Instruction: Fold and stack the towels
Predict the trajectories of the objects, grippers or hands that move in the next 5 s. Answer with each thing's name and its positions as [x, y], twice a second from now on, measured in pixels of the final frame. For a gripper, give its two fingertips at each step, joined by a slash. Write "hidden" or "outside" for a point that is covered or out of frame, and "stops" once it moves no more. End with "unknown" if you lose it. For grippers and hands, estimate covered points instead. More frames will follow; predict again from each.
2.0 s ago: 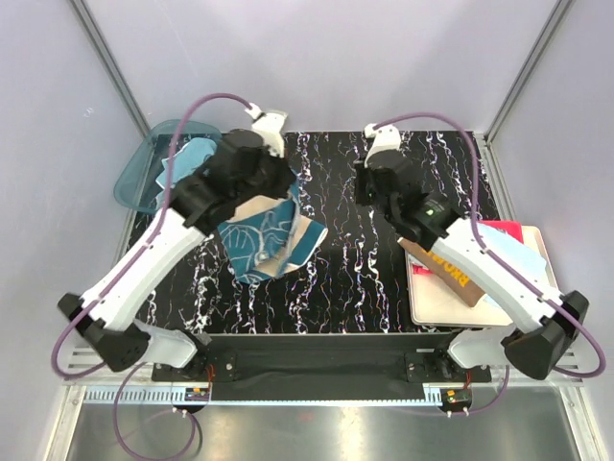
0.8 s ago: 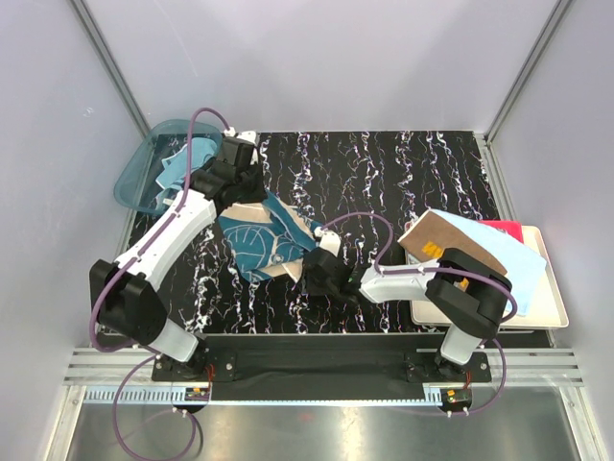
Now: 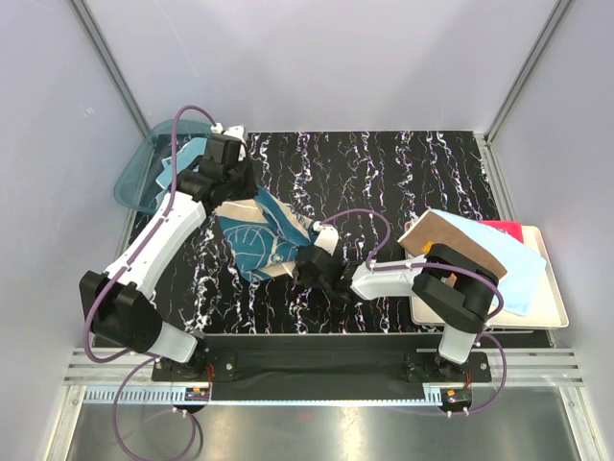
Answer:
teal and beige Doraemon towel: [265, 234] [266, 234] [273, 212] [276, 175] [275, 153] [284, 157] [296, 172] [299, 185] [297, 196] [296, 203] [296, 207]
robot's left gripper: [255, 190]/[255, 190] [252, 188]/[252, 188] [233, 161]/[233, 161] [186, 108]/[186, 108] [150, 61]/[150, 61] [148, 29]/[148, 29] [227, 49]/[227, 49] [244, 82]/[244, 82] [247, 123]/[247, 123] [241, 131]/[241, 131] [245, 134]/[245, 134]
robot's right gripper: [295, 271]/[309, 272] [303, 273]/[303, 273] [332, 220]/[332, 220] [374, 119]/[374, 119] [395, 52]/[395, 52] [391, 21]/[391, 21] [377, 42]/[377, 42] [360, 89]/[360, 89] [357, 134]/[357, 134] [352, 165]/[352, 165] [355, 162]/[355, 162]

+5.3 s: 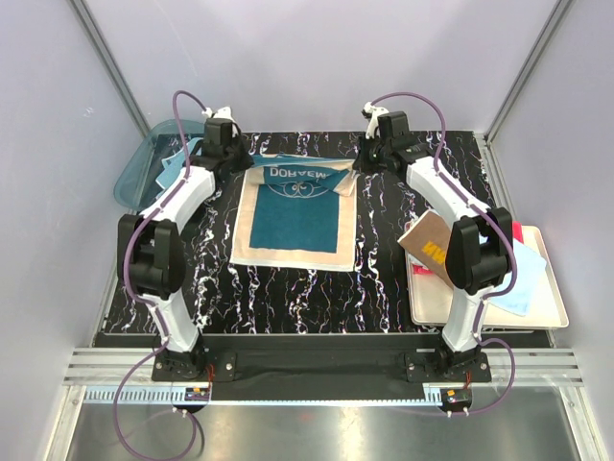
robot's left gripper: [248, 160]/[248, 160] [240, 175]/[240, 175] [237, 218]/[237, 218] [232, 208]/[232, 208] [231, 226]/[231, 226] [226, 251]/[231, 248] stops
robot's right gripper: [357, 167]/[357, 167] [353, 179]/[353, 179] [347, 224]/[347, 224] [347, 217]/[347, 217] [343, 238]/[343, 238] [342, 257]/[350, 255] [345, 262]/[355, 261] [346, 260]/[356, 261] [347, 258]/[355, 259] [349, 259]/[352, 260] [353, 258]/[353, 258]

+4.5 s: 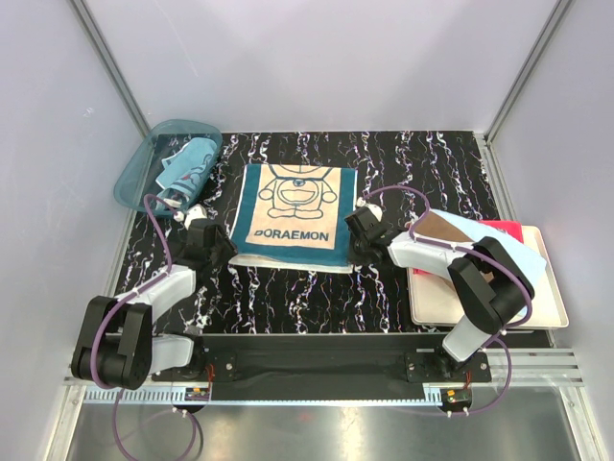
robot's left gripper: [224, 251]/[233, 246] [225, 250]/[232, 246] [229, 248]/[229, 248] [229, 248]/[229, 248] [230, 248]/[230, 248] [230, 248]/[230, 248] [230, 248]/[230, 248] [228, 244]/[228, 244] [228, 250]/[228, 250] [224, 251]/[230, 247] [236, 244]/[240, 242]

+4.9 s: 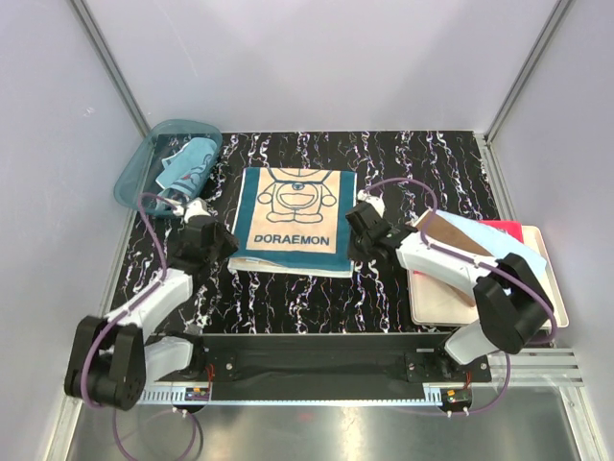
robot's left gripper: [231, 242]/[236, 239] [243, 256]/[245, 255] [243, 264]/[245, 262] [235, 264]/[243, 258] [248, 174]/[259, 170] [262, 174]/[271, 170] [256, 175]/[264, 170] [254, 172]/[263, 166] [247, 159]/[257, 153] [244, 165]/[255, 161] [245, 180]/[256, 177]
robot's right gripper: [349, 254]/[353, 254] [351, 269]/[355, 269] [358, 274]/[361, 275] [360, 265]/[366, 265] [337, 172]/[340, 173] [311, 168]/[312, 169] [318, 173]/[319, 174] [330, 172]/[332, 172] [336, 167]/[338, 168] [341, 176]/[344, 177] [347, 182]/[350, 183]

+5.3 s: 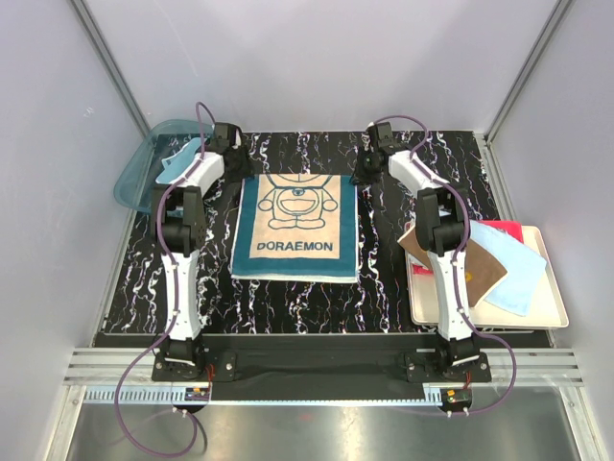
teal and beige Doraemon towel: [296, 228] [296, 228] [296, 228] [296, 227] [310, 204] [310, 205] [311, 213] [311, 219] [310, 222] stops
robot's left gripper: [240, 180]/[251, 177] [235, 181]/[249, 178] [237, 181]/[249, 178] [249, 177]/[250, 176] [253, 156]/[253, 156] [250, 159]/[250, 159] [254, 183]/[254, 183] [250, 202]/[250, 202] [248, 216]/[248, 216] [247, 217]/[247, 217] [248, 231]/[248, 231]
robot's right gripper: [352, 183]/[354, 184] [353, 182]/[361, 184] [351, 180]/[359, 181] [355, 180]/[355, 180] [364, 150]/[364, 150] [368, 166]/[368, 166] [374, 186]/[374, 186] [372, 202]/[372, 202] [372, 211]/[372, 211] [374, 208]/[374, 208] [374, 226]/[374, 226]

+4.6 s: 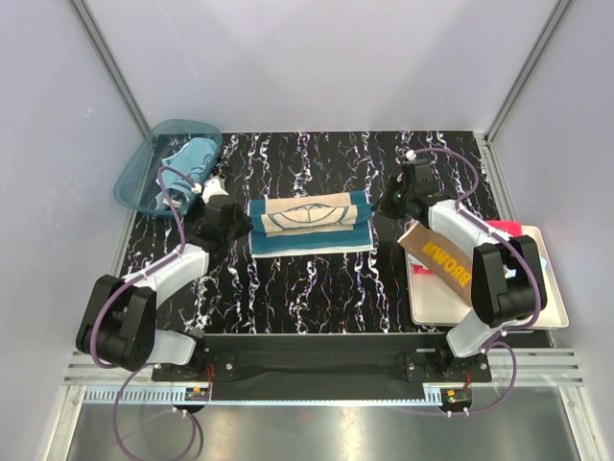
teal and beige Doraemon towel: [310, 224] [310, 226] [310, 226] [311, 226] [311, 227] [311, 228] [311, 229] [310, 230] [308, 230] [311, 235] [357, 241]
robot's left gripper: [247, 219]/[247, 219] [248, 234]/[249, 233] [242, 228]/[248, 225] [263, 240]/[266, 238] [260, 245]/[262, 244] [245, 250]/[247, 248] [252, 237]/[256, 235] [253, 235]/[258, 233] [251, 234]/[256, 233] [250, 243]/[255, 242] [250, 251]/[255, 251]
robot's right gripper: [374, 209]/[374, 209] [374, 227]/[374, 227] [371, 217]/[380, 221] [352, 230]/[360, 232] [359, 242]/[367, 244] [362, 246]/[372, 249] [362, 214]/[383, 219] [356, 225]/[375, 229] [355, 230]/[357, 230] [357, 233]/[357, 233] [389, 218]/[389, 218]

